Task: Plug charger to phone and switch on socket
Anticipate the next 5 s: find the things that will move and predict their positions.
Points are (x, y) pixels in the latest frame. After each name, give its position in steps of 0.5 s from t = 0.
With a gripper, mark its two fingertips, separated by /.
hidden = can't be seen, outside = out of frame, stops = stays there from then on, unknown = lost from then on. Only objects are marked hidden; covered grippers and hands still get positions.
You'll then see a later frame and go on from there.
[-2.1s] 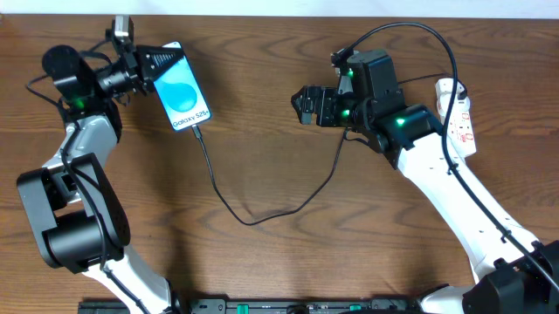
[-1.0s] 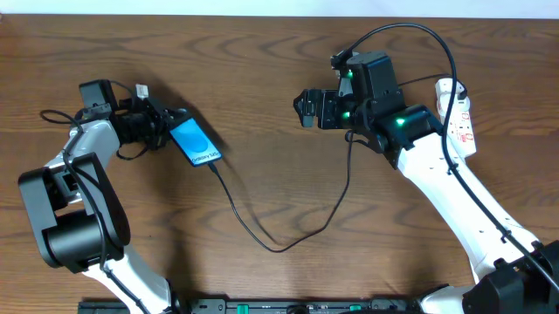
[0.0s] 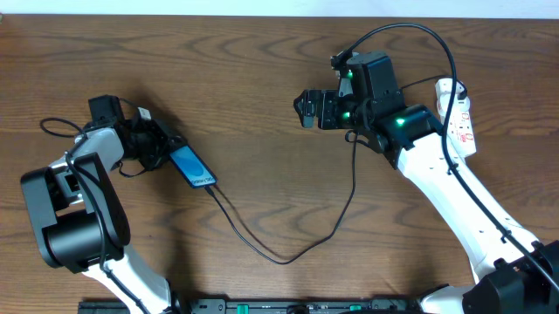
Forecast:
Galaxy phone with blue screen: (190, 162) (189, 164) (189, 164) (190, 165) (193, 166) (194, 167) (196, 166) (199, 166) stops
robot's left gripper: (182, 144)/(183, 143) (181, 147)/(182, 146) (180, 148)/(182, 146) (179, 150)/(183, 144) (178, 152)/(186, 142) (177, 155)/(188, 140) (177, 157)/(190, 138) (177, 159)/(191, 138) (176, 161)/(192, 137) (174, 162)/(193, 136) (155, 156)/(186, 138)

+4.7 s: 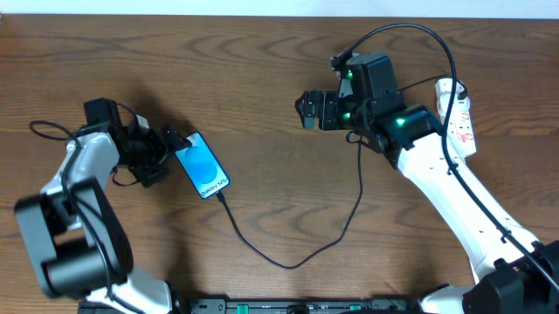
robot's left gripper: (167, 169)/(190, 144) (159, 145)/(195, 136) (165, 137)/(207, 139) stops
robot's right gripper: (296, 104)/(337, 104) (299, 106)/(341, 106) (302, 113)/(344, 114) (314, 122)/(354, 122) (415, 91)/(458, 103) (487, 91)/(529, 105) (465, 109)/(501, 120) (455, 103)/(489, 108) (446, 99)/(479, 101) (441, 104)/(473, 108) (441, 103)/(472, 108)

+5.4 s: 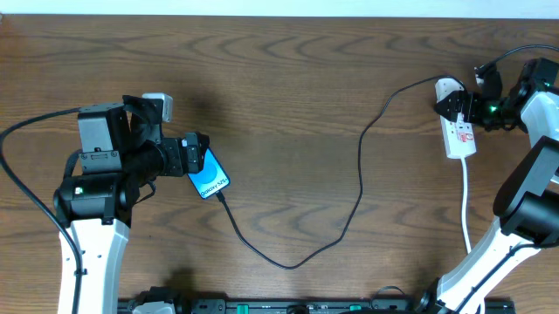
robot's right gripper: (441, 101)/(471, 108) (441, 100)/(471, 108) (441, 100)/(470, 109) (440, 100)/(469, 110) (441, 100)/(470, 110) (458, 95)/(487, 107) (446, 93)/(475, 103) (445, 93)/(475, 103) (444, 95)/(473, 105) stops

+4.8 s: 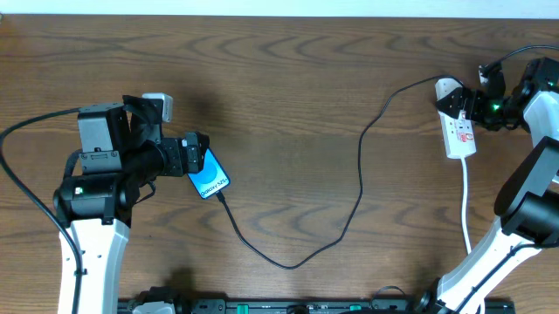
robot's right gripper: (443, 98)/(472, 108) (442, 99)/(472, 108) (443, 98)/(472, 108) (442, 97)/(471, 107) (442, 99)/(470, 109) (441, 99)/(469, 110) (457, 109)/(489, 126) (494, 89)/(538, 108) stops

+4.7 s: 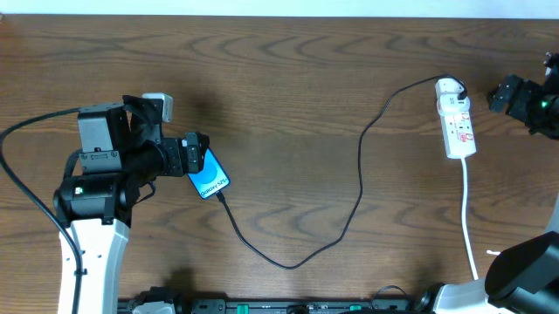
robot's left gripper: (165, 137)/(207, 140) (164, 137)/(206, 140) (157, 146)/(201, 152) (156, 154)/(202, 164) (153, 166)/(201, 176) (153, 164)/(201, 175) (161, 174)/(206, 183) (160, 173)/(205, 183) (143, 177)/(190, 179) (138, 179)/(184, 178) (137, 179)/(183, 178)

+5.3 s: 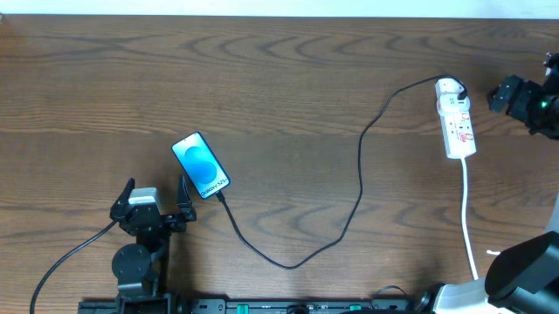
robot's right gripper: (494, 89)/(538, 109) (494, 89)/(538, 109) (494, 89)/(538, 109) (496, 90)/(540, 110) (492, 84)/(538, 102) (450, 84)/(499, 91) (414, 117)/(462, 115) (405, 144)/(453, 139) (401, 168)/(448, 162) (401, 173)/(449, 166) (400, 180)/(448, 174)

